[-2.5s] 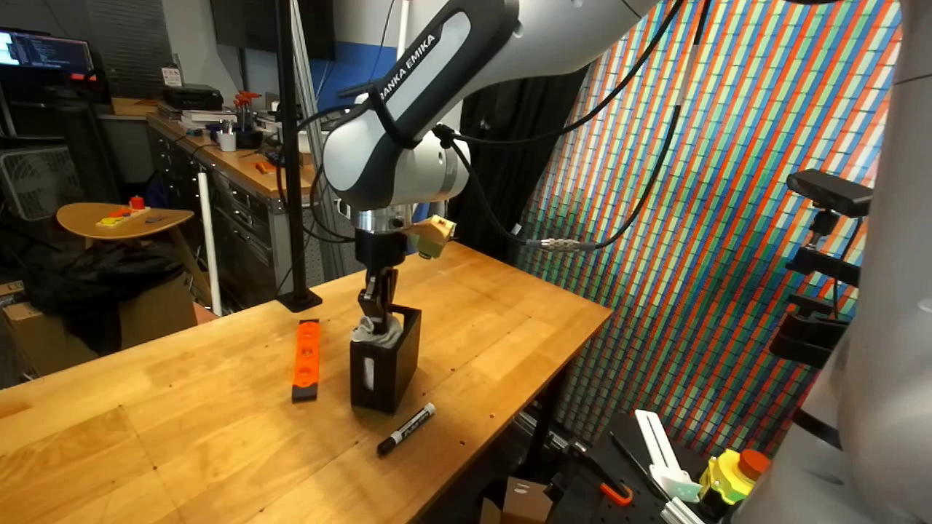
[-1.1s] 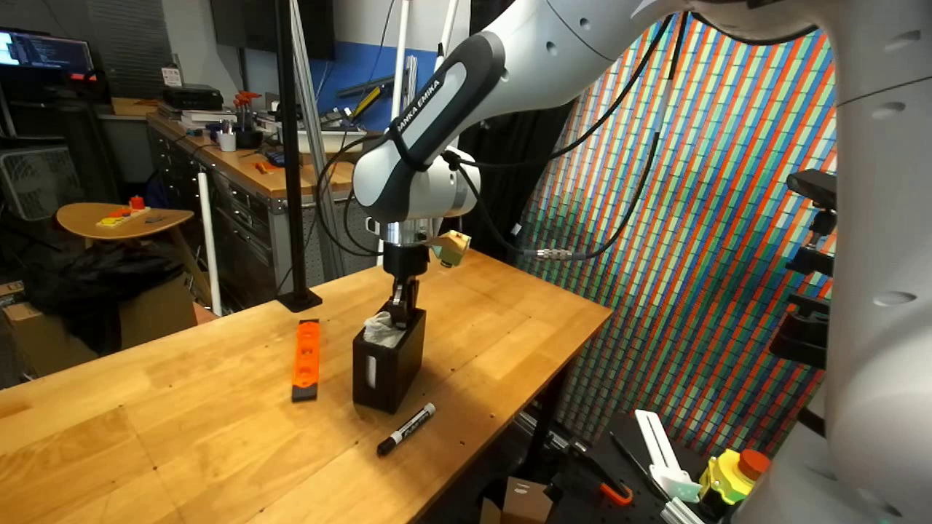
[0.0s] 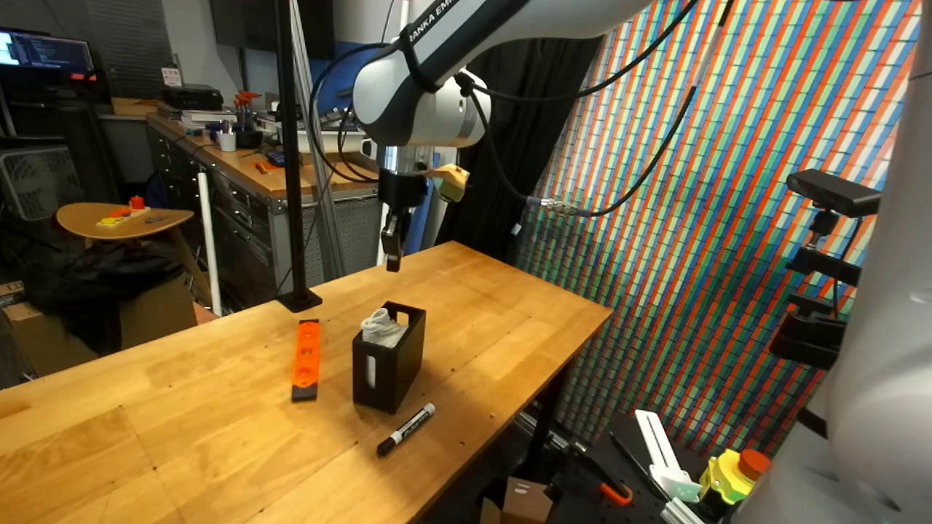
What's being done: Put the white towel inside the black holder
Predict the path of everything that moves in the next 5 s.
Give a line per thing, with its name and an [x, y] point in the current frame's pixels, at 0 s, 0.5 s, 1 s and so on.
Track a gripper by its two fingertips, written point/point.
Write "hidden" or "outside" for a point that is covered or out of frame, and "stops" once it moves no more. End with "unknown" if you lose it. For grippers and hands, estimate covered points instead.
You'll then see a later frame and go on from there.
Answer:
gripper: [395, 270]/[395, 270] [386, 281]/[386, 281] [374, 313]/[374, 313] [372, 314]/[372, 314] [365, 310]/[365, 310] [365, 309]/[365, 310] [374, 309]/[374, 309] [377, 314]/[377, 315] [381, 322]/[381, 322] [380, 330]/[380, 330] [385, 339]/[385, 339]

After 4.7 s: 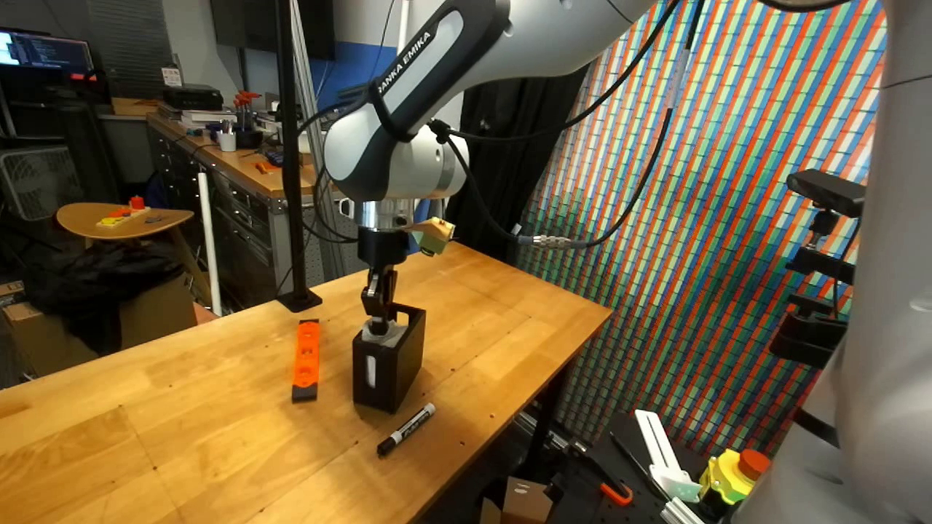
gripper: [381, 333]/[381, 333] [387, 342]/[387, 343] [393, 355]/[393, 355] [398, 363]/[398, 363] [403, 356]/[403, 356] [402, 320]/[402, 320] [373, 324]/[373, 324] [367, 326]/[367, 327] [369, 318]/[369, 319] [384, 313]/[384, 313] [389, 318]/[389, 318]

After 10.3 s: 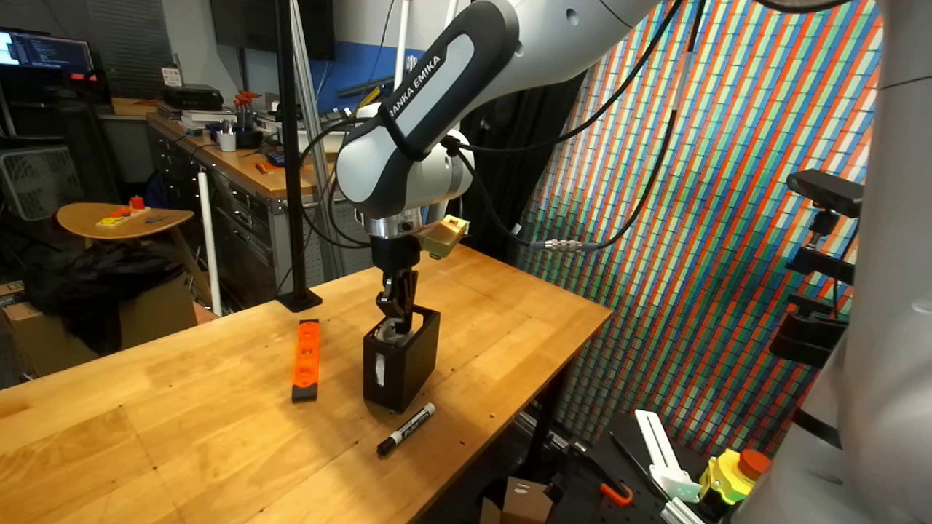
gripper: [404, 332]/[404, 332] [401, 333]/[401, 333] [393, 329]/[393, 329] [391, 331]/[390, 331] [390, 338]/[389, 338] [383, 346]/[382, 346] [384, 344]/[384, 344] [394, 339]/[394, 339] [396, 338]/[396, 338] [394, 333]/[394, 333] [395, 326]/[395, 326]

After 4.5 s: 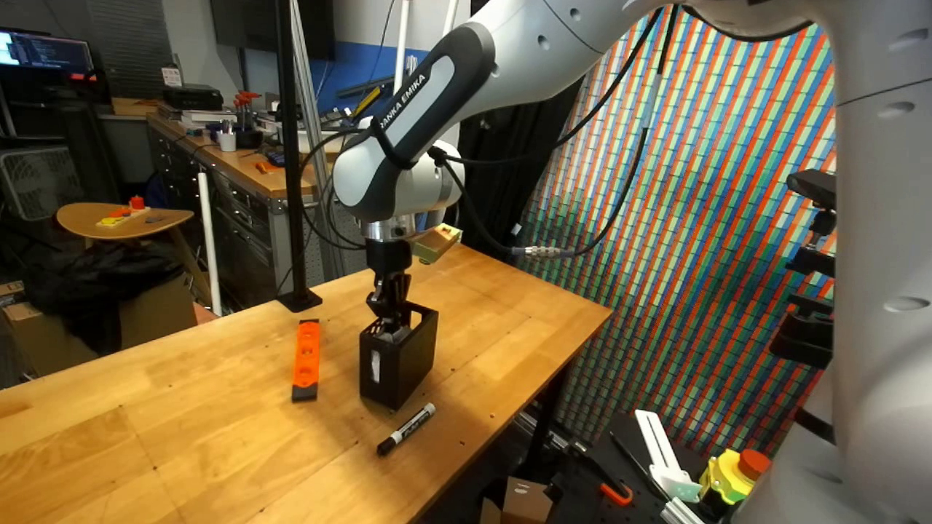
gripper: [394, 332]/[394, 333] [395, 326]/[395, 326] [404, 336]/[404, 337] [406, 346]/[406, 346] [400, 346]/[400, 346] [392, 325]/[391, 326] [393, 326]/[393, 326] [395, 347]/[395, 347] [389, 367]/[389, 367] [392, 366]/[392, 366] [411, 335]/[410, 335]

